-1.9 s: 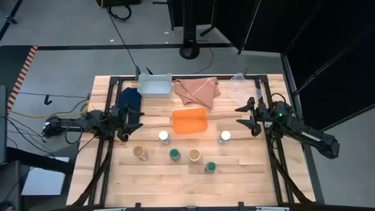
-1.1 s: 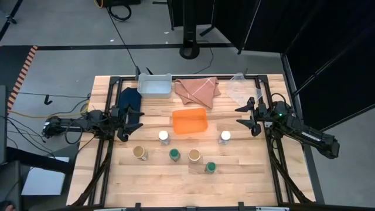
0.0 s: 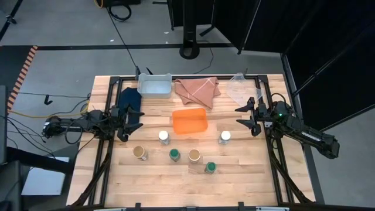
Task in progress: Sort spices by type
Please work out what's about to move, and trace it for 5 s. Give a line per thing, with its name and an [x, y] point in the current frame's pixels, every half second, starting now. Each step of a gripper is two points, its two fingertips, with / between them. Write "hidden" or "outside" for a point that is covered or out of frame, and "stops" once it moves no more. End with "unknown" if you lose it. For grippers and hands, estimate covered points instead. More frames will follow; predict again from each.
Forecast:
robot's left gripper: [145, 115]/[143, 125] [145, 115]/[143, 125] [145, 114]/[143, 125] [145, 114]/[143, 125] [143, 113]/[141, 124] [142, 110]/[140, 120] [131, 98]/[126, 103] [128, 95]/[122, 100] [122, 82]/[114, 90] [116, 86]/[105, 97] [128, 92]/[119, 102]
robot's right gripper: [237, 120]/[235, 110] [237, 120]/[235, 110] [237, 120]/[235, 110] [237, 120]/[235, 110] [237, 120]/[235, 110] [237, 120]/[235, 110] [236, 115]/[236, 105] [236, 112]/[236, 103] [251, 108]/[245, 102] [279, 108]/[271, 98] [253, 102]/[248, 95]

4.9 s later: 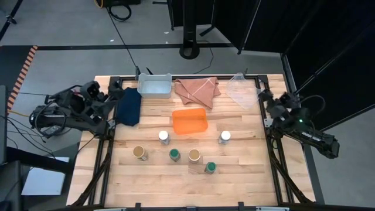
robot's left gripper: [126, 91]/[117, 102] [130, 92]/[121, 102] [130, 91]/[122, 101] [136, 93]/[129, 103] [135, 94]/[127, 103] [129, 90]/[123, 102] [150, 116]/[150, 127] [144, 133]/[144, 146] [136, 142]/[137, 155] [138, 146]/[139, 157] [138, 147]/[140, 159]
robot's right gripper: [265, 101]/[259, 93] [246, 99]/[242, 96] [248, 93]/[246, 90] [249, 92]/[246, 89] [284, 86]/[278, 78] [284, 88]/[278, 78] [270, 91]/[263, 81] [267, 92]/[261, 82] [261, 93]/[255, 84] stops

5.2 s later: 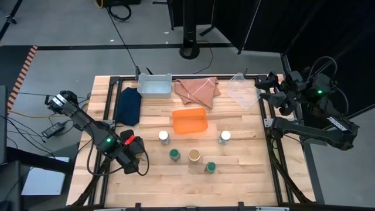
robot's left gripper: [139, 147]/[140, 159] [138, 149]/[140, 161] [139, 143]/[143, 157] [141, 142]/[144, 158] [140, 143]/[143, 158] [139, 143]/[143, 158] [140, 143]/[143, 158] [140, 145]/[143, 156] [140, 145]/[143, 155] [142, 146]/[146, 155] [143, 135]/[148, 144]

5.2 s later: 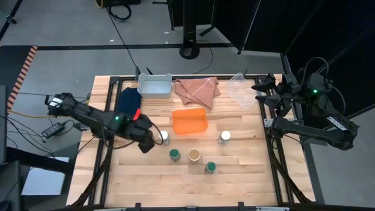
robot's left gripper: [145, 130]/[150, 138] [145, 115]/[153, 122] [142, 101]/[150, 107] [142, 86]/[151, 90] [138, 74]/[147, 76] [143, 78]/[151, 82] [142, 79]/[150, 82] [143, 79]/[152, 83] [143, 77]/[152, 82] [147, 62]/[156, 70] [161, 80]/[165, 94]
robot's right gripper: [255, 96]/[251, 87] [255, 96]/[251, 87] [255, 96]/[251, 87] [255, 96]/[251, 87] [255, 96]/[251, 86] [254, 95]/[251, 85] [254, 95]/[251, 85] [254, 95]/[251, 85] [254, 94]/[251, 84] [254, 94]/[251, 85] [242, 100]/[240, 92]

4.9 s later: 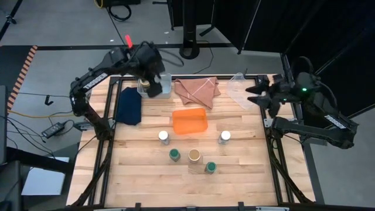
spice jar with white lid: [224, 138] [224, 138] [224, 138] [224, 138] [224, 138] hidden hidden [224, 127] [227, 111] [230, 99] [232, 82]
robot's left gripper: [158, 73]/[162, 87] [164, 101]/[165, 117] [160, 111]/[163, 128] [159, 112]/[163, 129] [159, 112]/[163, 129] [159, 112]/[163, 129] [160, 112]/[164, 129] [160, 109]/[165, 126] stops
robot's right gripper: [246, 98]/[244, 90] [226, 110]/[226, 101] [219, 127]/[219, 117] [220, 138]/[221, 126] [222, 145]/[223, 133] [223, 144]/[224, 137] [224, 146]/[225, 139] [222, 132]/[224, 125] [225, 116]/[229, 110] [228, 106]/[232, 101] [228, 82]/[234, 78]

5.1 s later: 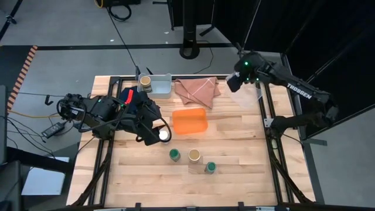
spice jar with white lid: [232, 79] [233, 81] hidden hidden hidden hidden hidden [234, 87] [234, 87] [234, 87] hidden
robot's right gripper: [230, 80]/[236, 76] [235, 83]/[240, 79] [232, 88]/[237, 84] [230, 88]/[235, 84] [230, 89]/[235, 85] [229, 91]/[235, 86] [229, 93]/[235, 88] [230, 90]/[236, 84] [232, 83]/[238, 76] [217, 93]/[220, 85] [195, 124]/[194, 113]

